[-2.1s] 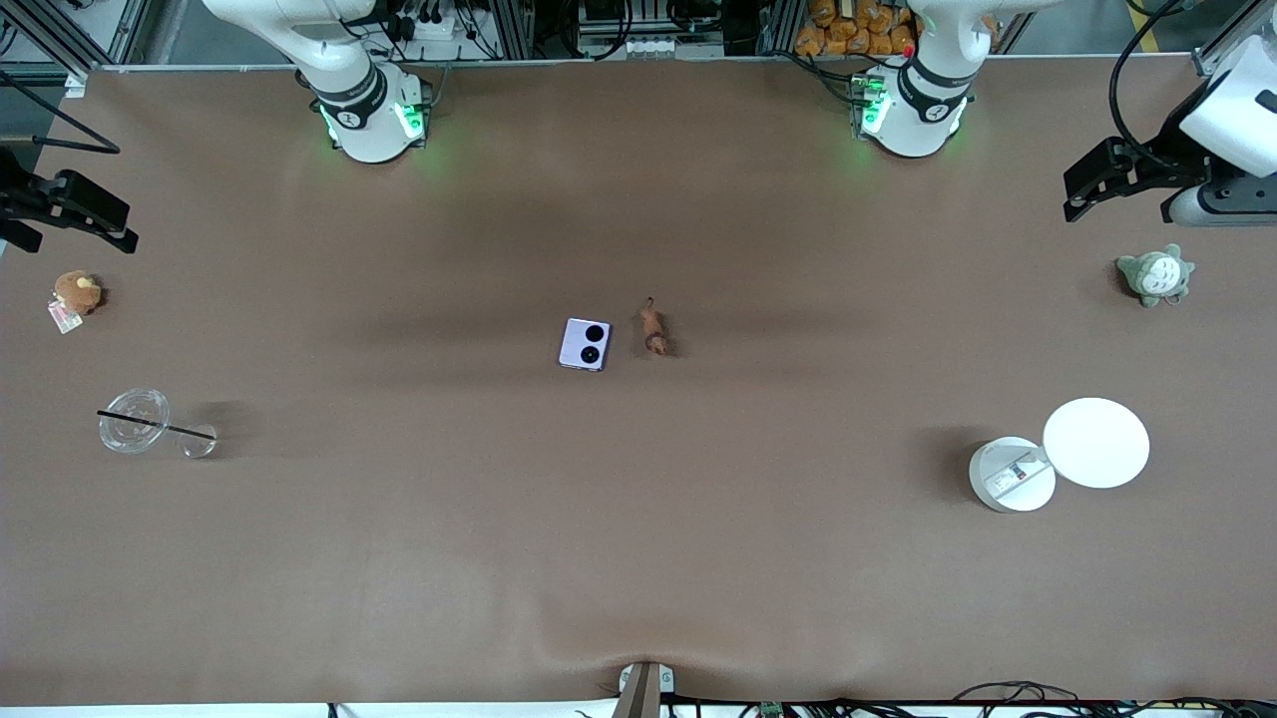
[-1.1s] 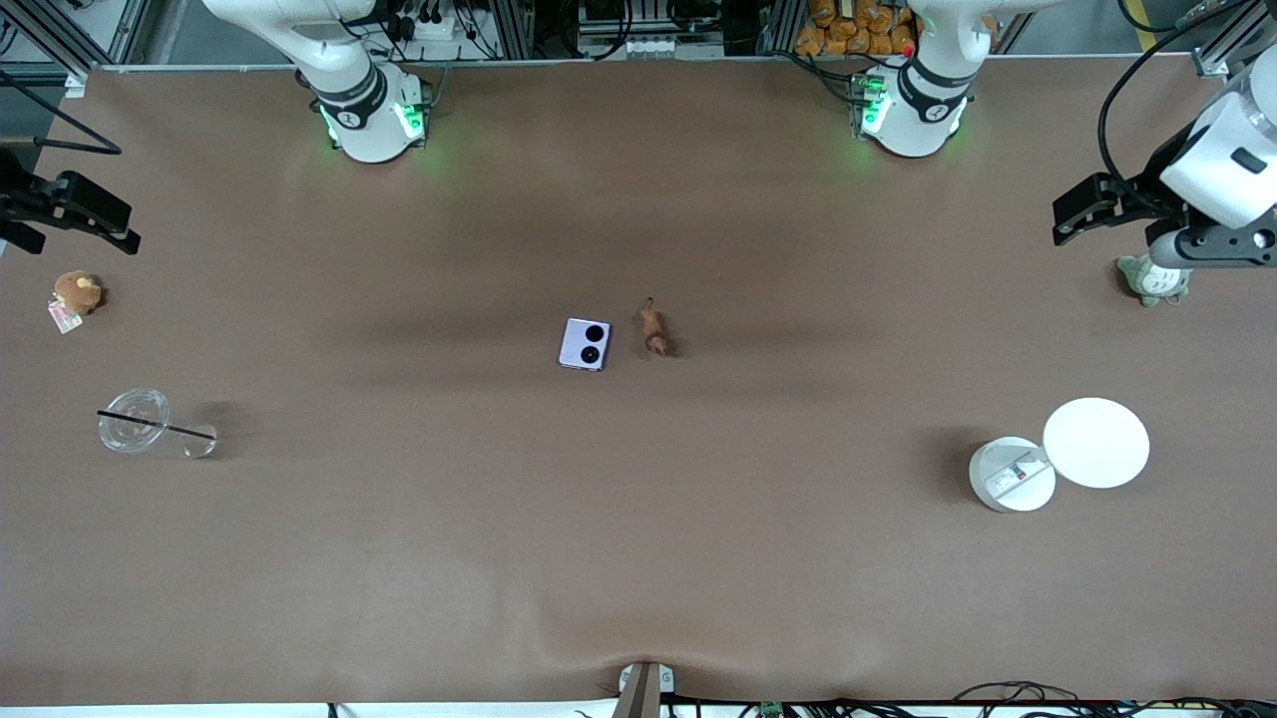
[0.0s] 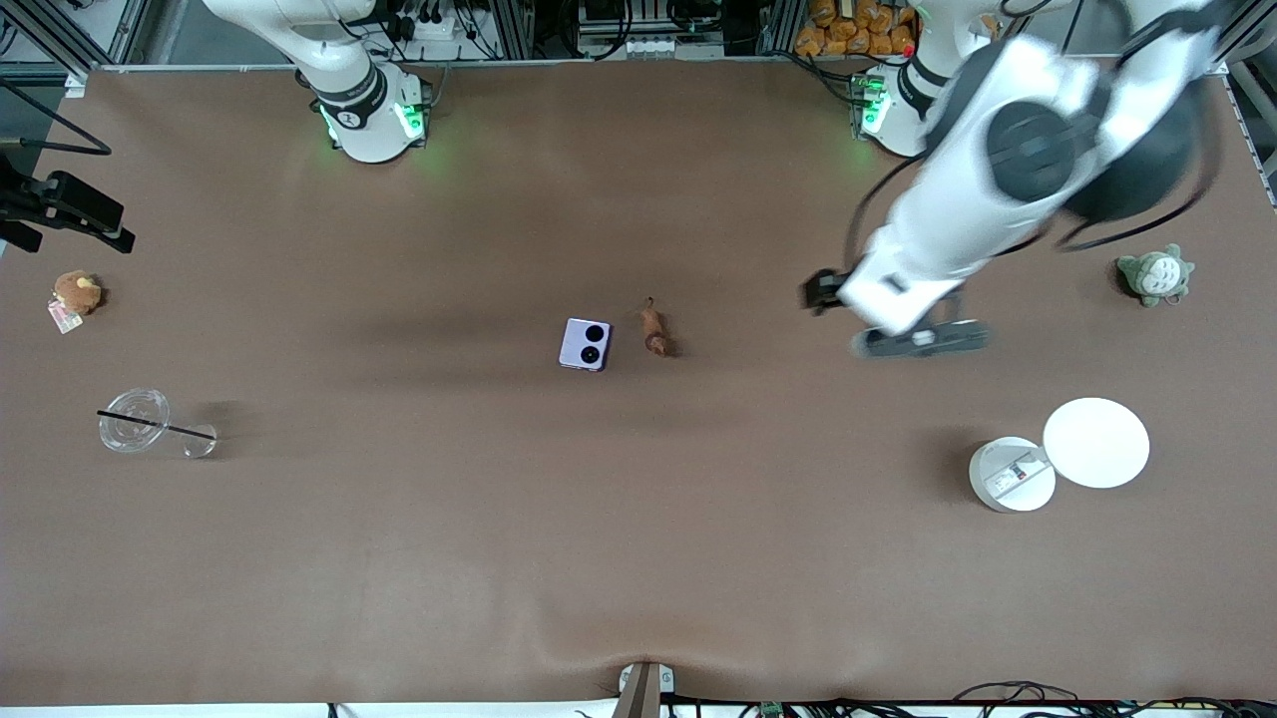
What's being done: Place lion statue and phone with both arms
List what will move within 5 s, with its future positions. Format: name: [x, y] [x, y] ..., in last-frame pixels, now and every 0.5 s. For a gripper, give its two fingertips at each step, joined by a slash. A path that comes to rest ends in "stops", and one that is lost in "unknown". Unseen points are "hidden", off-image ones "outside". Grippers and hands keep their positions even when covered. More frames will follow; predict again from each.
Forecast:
brown lion statue: [654, 329] [654, 329] hidden hidden hidden hidden hidden [947, 431] [946, 446] [940, 449] [935, 452]
robot's left gripper: [819, 310]/[889, 304] [691, 333]/[750, 319] [634, 345]/[687, 329] [636, 350]/[679, 337] [648, 350]/[668, 344] [733, 397]/[756, 391] [890, 433]/[914, 429] [957, 462]/[981, 461] [939, 472]/[962, 473] stops
robot's right gripper: [43, 245]/[129, 245] [44, 245]/[130, 245] [44, 244]/[130, 245] [44, 244]/[129, 245] [44, 244]/[129, 245] [50, 246]/[135, 246] [99, 271]/[177, 269] [203, 282]/[276, 276] [338, 332]/[402, 326] [439, 351]/[497, 343] [505, 368]/[558, 360]

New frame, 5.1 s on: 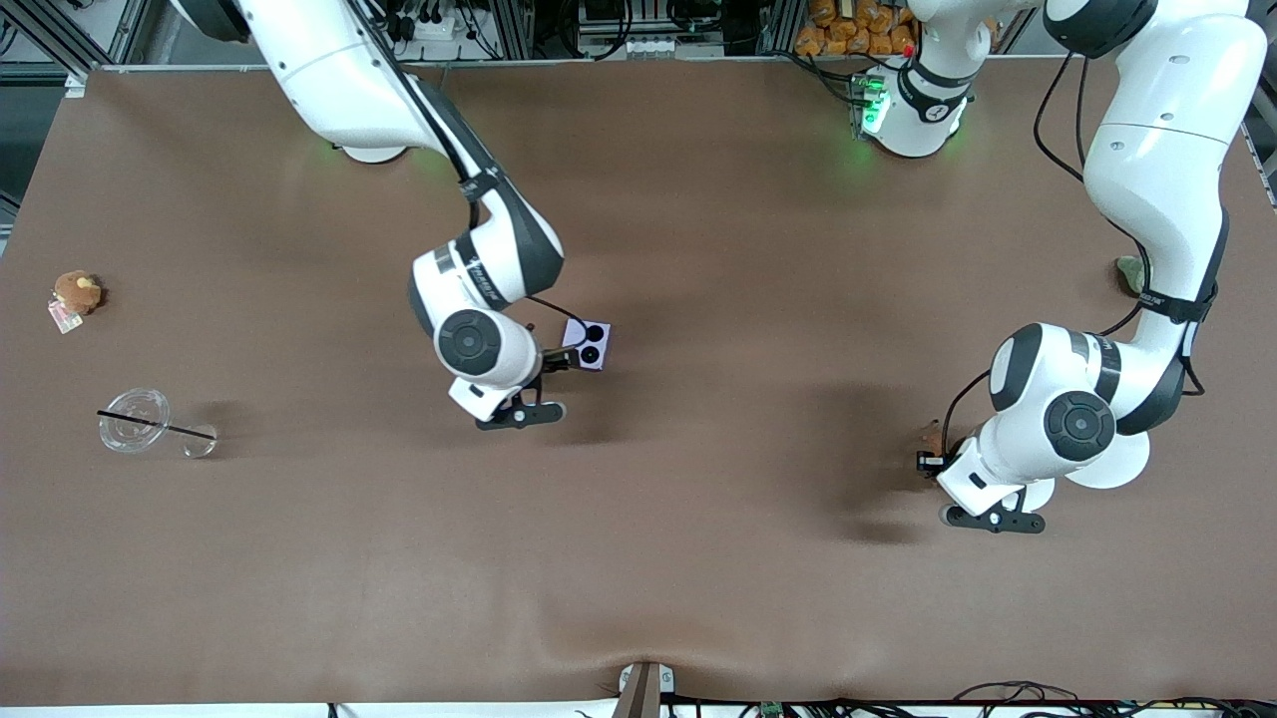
lavender flip phone: [585, 343] [585, 343] [585, 343] [585, 343] [585, 347] [530, 368] [393, 420] [305, 443] [273, 446] [278, 445] [285, 441]
robot's left gripper: [931, 476]/[954, 478] [929, 478]/[973, 481] [925, 480]/[988, 487] [925, 447]/[998, 457] [968, 326]/[1053, 329] [999, 230]/[1088, 227] [1086, 208]/[1170, 195] [1082, 199]/[1165, 186] [1073, 209]/[1158, 197] [1070, 210]/[1154, 198] [1064, 222]/[1148, 211]
robot's right gripper: [512, 370]/[564, 363] [542, 358]/[594, 355] [555, 351]/[604, 350] [560, 342]/[609, 343] [562, 341]/[605, 344] [499, 363]/[544, 374] [371, 418]/[414, 436] [261, 435]/[308, 445] [252, 444]/[296, 450] [261, 443]/[305, 446] [265, 440]/[308, 440]

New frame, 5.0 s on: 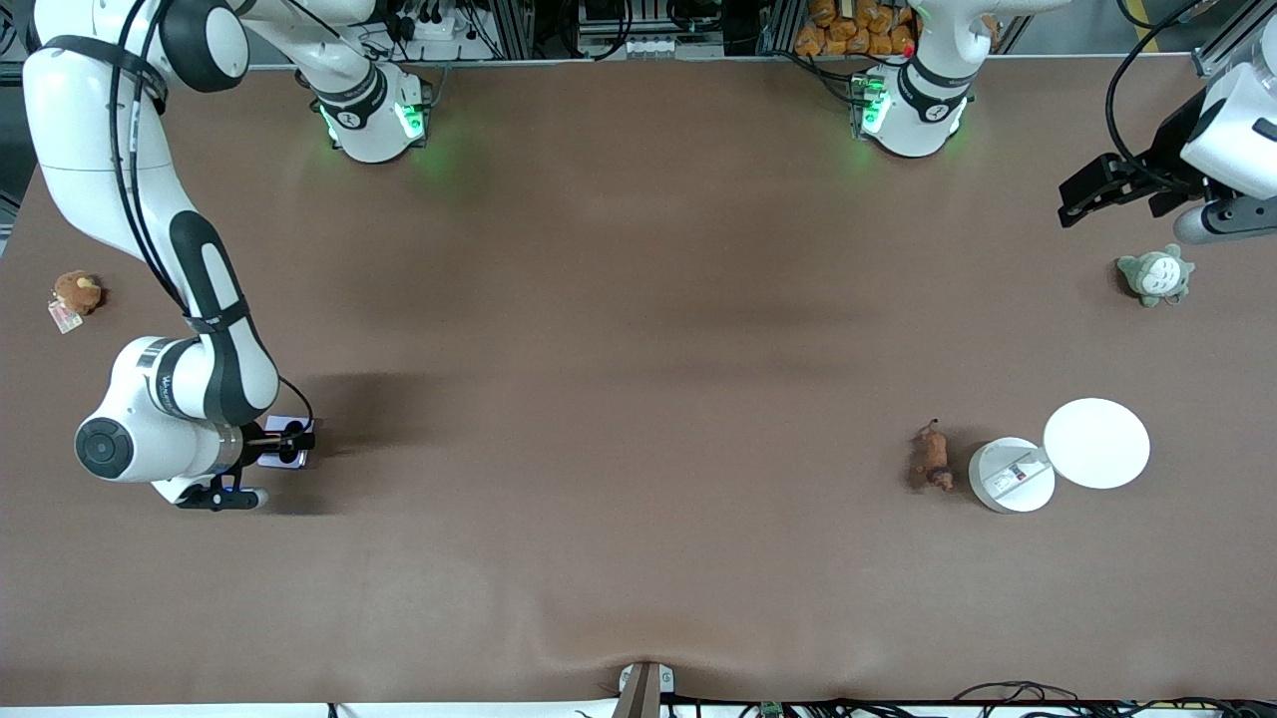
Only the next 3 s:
robot's right gripper: [265, 440]/[308, 440] [251, 451]/[302, 450] [218, 461]/[273, 459] [132, 413]/[202, 406] [102, 316]/[184, 320] [57, 260]/[139, 270] [82, 250]/[162, 252]

